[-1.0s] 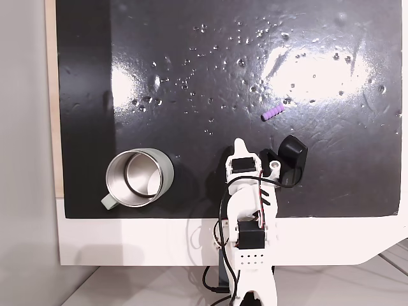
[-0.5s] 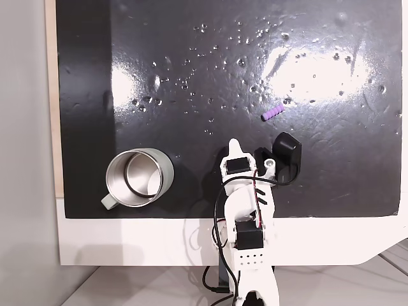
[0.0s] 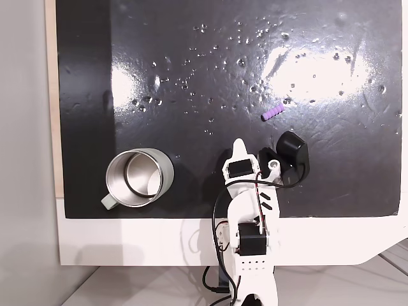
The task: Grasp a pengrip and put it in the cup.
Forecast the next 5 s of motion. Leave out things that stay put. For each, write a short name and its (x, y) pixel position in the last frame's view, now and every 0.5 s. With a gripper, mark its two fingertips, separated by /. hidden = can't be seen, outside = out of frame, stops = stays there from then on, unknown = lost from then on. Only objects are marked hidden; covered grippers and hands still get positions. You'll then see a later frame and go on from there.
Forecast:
gripper: (245, 140)/(245, 140) (246, 138)/(246, 138) (246, 128)/(246, 128) (258, 128)/(258, 126) (269, 130)/(266, 119) (292, 120)/(288, 106) (282, 120)/(278, 107) (278, 127)/(274, 116) (271, 128)/(270, 127) (210, 128)/(209, 127) (147, 161)/(146, 160)

